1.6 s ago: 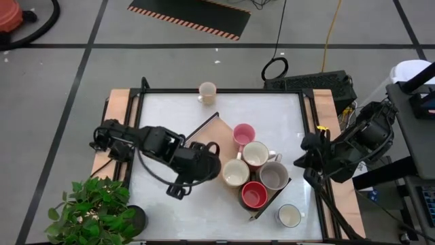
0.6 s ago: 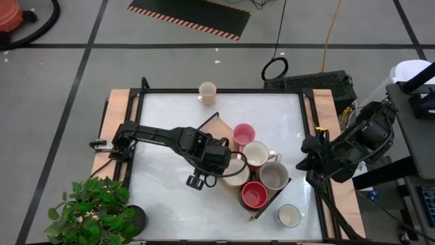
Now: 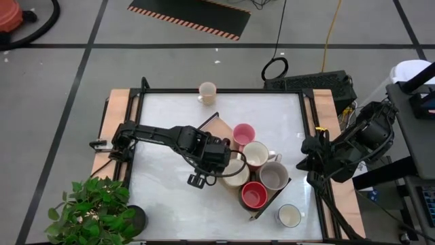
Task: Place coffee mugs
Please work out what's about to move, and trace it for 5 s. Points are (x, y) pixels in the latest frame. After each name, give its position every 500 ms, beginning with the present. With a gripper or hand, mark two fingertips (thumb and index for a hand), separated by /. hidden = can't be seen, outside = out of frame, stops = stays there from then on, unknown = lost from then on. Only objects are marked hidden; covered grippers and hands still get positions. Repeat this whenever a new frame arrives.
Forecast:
robot's left gripper: (213, 165)/(210, 170) (216, 162)/(212, 174) (209, 144)/(207, 159) (209, 128)/(209, 132) (213, 140)/(214, 144) (215, 141)/(216, 145) (216, 139)/(217, 143) (211, 117)/(213, 120) (205, 107)/(206, 110) (201, 97)/(202, 100) (198, 91)/(200, 94)
robot's right gripper: (297, 167)/(297, 167) (298, 167)/(298, 167) (300, 164)/(300, 164) (300, 165)/(300, 165) (305, 171)/(305, 171) (307, 169)/(307, 169) (303, 186)/(303, 186) (298, 209)/(299, 203) (292, 211)/(293, 203) (295, 208)/(295, 208) (290, 209)/(291, 204)

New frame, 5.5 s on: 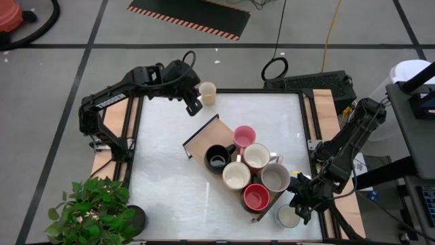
blue and white floral mug: (287, 216) (287, 218) (287, 220) (287, 221) (287, 218) (287, 214) (290, 211) (292, 211) (293, 206) (290, 202) (289, 205)
robot's right gripper: (291, 207)/(291, 207) (288, 206)/(289, 201) (287, 208)/(287, 206) (288, 207)/(288, 207) (293, 215)/(294, 211) (291, 211)/(292, 207) (295, 208)/(295, 208) (299, 206)/(299, 206) (300, 212)/(299, 206) (295, 205)/(296, 200) (294, 198)/(299, 196)

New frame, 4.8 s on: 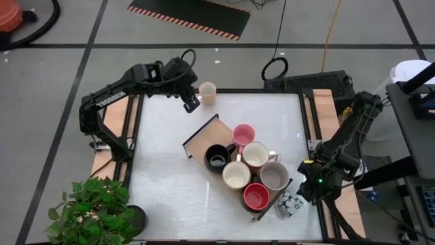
blue and white floral mug: (289, 205) (289, 205) (288, 203) (290, 203) (297, 199) (304, 196) (311, 189) (315, 170) (298, 148) (276, 106) (232, 88)
robot's left gripper: (194, 88)/(196, 91) (191, 92)/(193, 96) (190, 89)/(192, 93) (191, 89)/(193, 93) (193, 88)/(195, 92) (193, 88)/(195, 92) (193, 88)/(195, 92) (197, 85)/(200, 88) (197, 85)/(200, 88) (197, 79)/(200, 82) (198, 78)/(200, 81)
robot's right gripper: (298, 194)/(301, 189) (287, 208)/(292, 207) (297, 213)/(302, 212) (297, 210)/(301, 208) (288, 208)/(292, 205) (290, 206)/(291, 206) (316, 196)/(316, 196) (318, 180)/(318, 180) (301, 159)/(302, 159) (282, 114)/(282, 114) (238, 97)/(238, 97)

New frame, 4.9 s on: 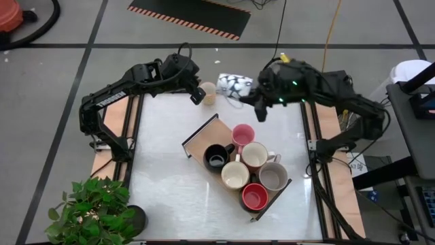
blue and white floral mug: (235, 86) (221, 93) (212, 97) (210, 101) (212, 104) (215, 106) (217, 118) (218, 122) (216, 124) (214, 126) (213, 127)
robot's left gripper: (198, 77)/(201, 80) (194, 76)/(197, 78) (192, 77)/(201, 85) (192, 93)/(196, 98) (195, 106)/(198, 110) (201, 111)/(203, 115) (197, 110)/(199, 114) (195, 108)/(198, 111) (195, 108)/(198, 111) (195, 108)/(198, 111) (194, 122)/(196, 126)
robot's right gripper: (241, 97)/(241, 97) (228, 103)/(228, 102) (222, 105)/(222, 105) (222, 108)/(222, 108) (221, 110)/(221, 109) (222, 114)/(221, 113) (227, 125)/(227, 125) (228, 130)/(228, 129) (224, 133)/(224, 132) (225, 133)/(223, 132) (227, 131)/(223, 126)

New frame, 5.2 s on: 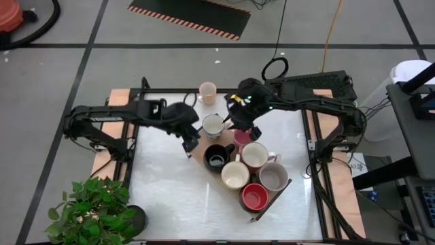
pink mug: (244, 137) (244, 137) (242, 137) (236, 141) stops
robot's left gripper: (198, 132)/(200, 136) (200, 140)/(202, 144) (203, 134)/(205, 139) (203, 130)/(205, 134) (206, 129)/(209, 133) (205, 131)/(208, 135) (199, 112)/(202, 116) (194, 97)/(196, 101) (197, 90)/(198, 95) (200, 94)/(201, 98) (204, 92)/(205, 103)
robot's right gripper: (227, 127)/(224, 122) (249, 117)/(249, 117) (252, 129)/(252, 129) (245, 133)/(245, 133) (244, 129)/(244, 129) (251, 122)/(251, 122) (261, 114)/(261, 114) (270, 119)/(270, 119) (274, 122)/(274, 122) (271, 129)/(271, 129) (270, 130)/(270, 130)

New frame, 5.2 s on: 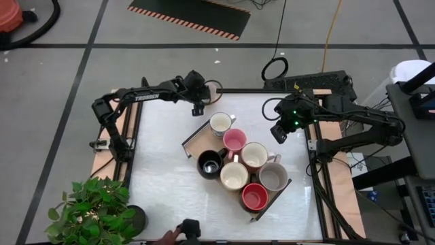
small beige mug: (207, 93) (207, 93) (206, 96) (202, 99) (197, 102) (193, 104) (196, 116) (202, 130) (207, 144) (211, 145) (205, 140)
human hand: (179, 229)/(171, 231) (182, 230)/(175, 232) (184, 236)/(177, 233) outside outside outside outside outside outside outside outside
robot's left gripper: (205, 93)/(206, 103) (207, 93)/(208, 98) (208, 99)/(208, 102) (206, 94)/(206, 95) (199, 94)/(200, 96) (195, 110)/(196, 111) (191, 132)/(192, 133) (193, 149)/(194, 150) (199, 152)/(199, 155) (202, 149)/(202, 152) (203, 140)/(203, 151)
robot's right gripper: (270, 130)/(270, 129) (270, 129)/(270, 129) (264, 127)/(264, 127) (263, 134)/(263, 134) (260, 134)/(260, 134) (256, 132)/(256, 132) (256, 129)/(256, 129) (257, 127)/(257, 127) (256, 126)/(256, 126) (258, 129)/(258, 129) (262, 131)/(262, 131)

